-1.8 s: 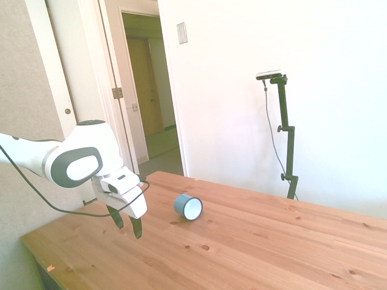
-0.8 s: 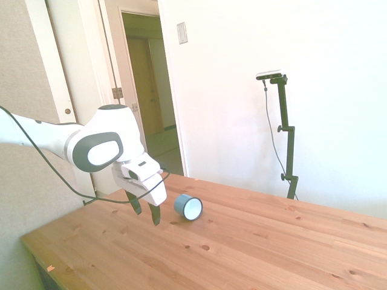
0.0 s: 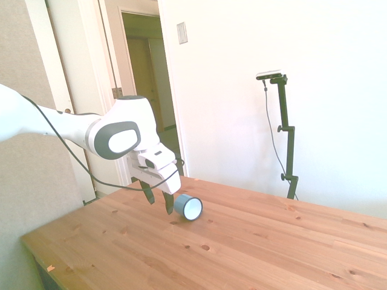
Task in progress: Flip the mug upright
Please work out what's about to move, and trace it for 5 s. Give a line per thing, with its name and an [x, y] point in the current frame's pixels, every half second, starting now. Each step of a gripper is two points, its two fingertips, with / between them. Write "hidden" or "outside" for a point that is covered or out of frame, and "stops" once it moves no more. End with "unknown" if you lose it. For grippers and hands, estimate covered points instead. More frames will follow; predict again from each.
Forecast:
robot gripper with black fingers: [152, 204]/[169, 214] [163, 196]/[180, 205] [172, 192]/[189, 201] [180, 189]/[196, 199] [188, 186]/[204, 196] [174, 187]/[192, 198] [170, 188]/[189, 199] [157, 186]/[177, 200] [146, 184]/[166, 200] [134, 182]/[152, 201] [131, 178]/[149, 198]

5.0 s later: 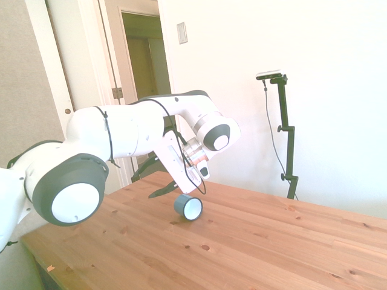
robot gripper with black fingers: [131, 178]/[149, 198] [145, 158]/[158, 179] [145, 151]/[160, 171] [145, 152]/[160, 170] [150, 151]/[164, 168] [156, 149]/[170, 166] [170, 149]/[183, 167] [182, 153]/[196, 173] [189, 166]/[203, 187] [191, 175]/[204, 196] [192, 182]/[204, 203]

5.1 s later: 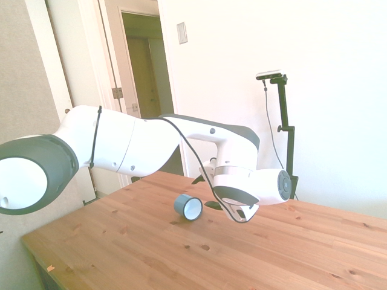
robot gripper with black fingers: [192, 184]/[204, 204] [186, 190]/[198, 209] [181, 193]/[193, 212] [177, 193]/[189, 211] [175, 193]/[188, 210] [176, 192]/[189, 210] [177, 191]/[189, 208] [174, 190]/[186, 207] [171, 190]/[183, 207] [169, 191]/[182, 207] [173, 194]/[182, 205]

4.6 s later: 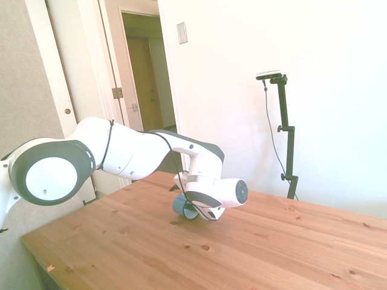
blue enamel mug: [186, 207] [187, 207] [187, 207] [187, 206] [187, 206] [187, 205] [184, 201] [187, 185] [194, 189] [202, 196] [212, 203]
robot gripper with black fingers: [169, 191]/[182, 207] [174, 195]/[182, 205] [179, 199]/[182, 203] [179, 199]/[182, 202] [179, 198]/[181, 201] [179, 198]/[181, 201] [175, 193]/[178, 196] [178, 178]/[180, 181] [184, 182]/[186, 184] [191, 191]/[193, 192] [200, 198]/[203, 200]

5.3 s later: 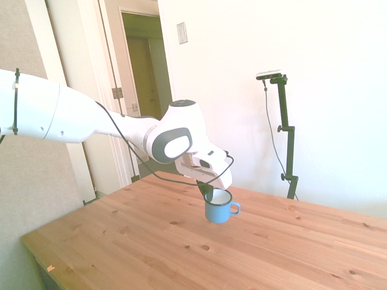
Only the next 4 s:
blue enamel mug: [220, 206] [224, 205] [231, 212] [237, 219] [242, 223] stops
robot gripper with black fingers: [207, 201]/[210, 202] [212, 199]/[215, 201] [219, 206]/[222, 208] [225, 213]/[228, 214] [230, 217]/[233, 219] [231, 217]/[234, 218] [228, 216]/[236, 220] [225, 214]/[240, 222] [223, 213]/[241, 222]

